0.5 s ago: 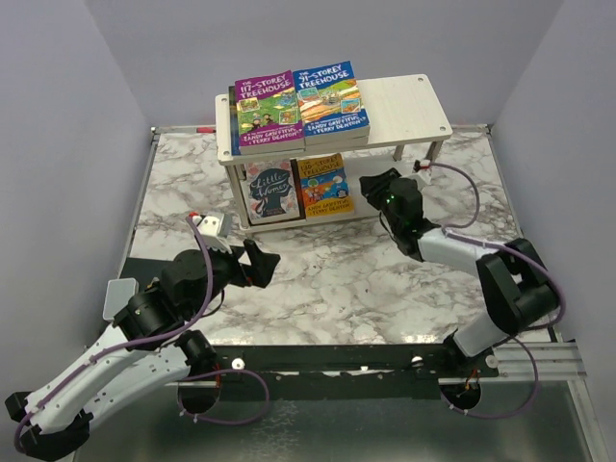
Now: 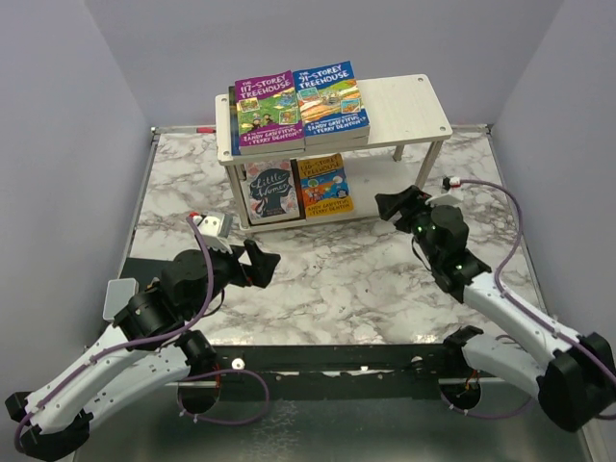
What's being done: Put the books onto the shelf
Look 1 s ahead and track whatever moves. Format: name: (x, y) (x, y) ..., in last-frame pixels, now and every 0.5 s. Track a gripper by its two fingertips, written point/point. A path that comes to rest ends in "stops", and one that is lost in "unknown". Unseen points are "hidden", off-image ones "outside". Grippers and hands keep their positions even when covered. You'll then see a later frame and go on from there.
robot's right gripper: (379, 195)/(398, 203) (386, 223)/(408, 221) (379, 254)/(393, 243)

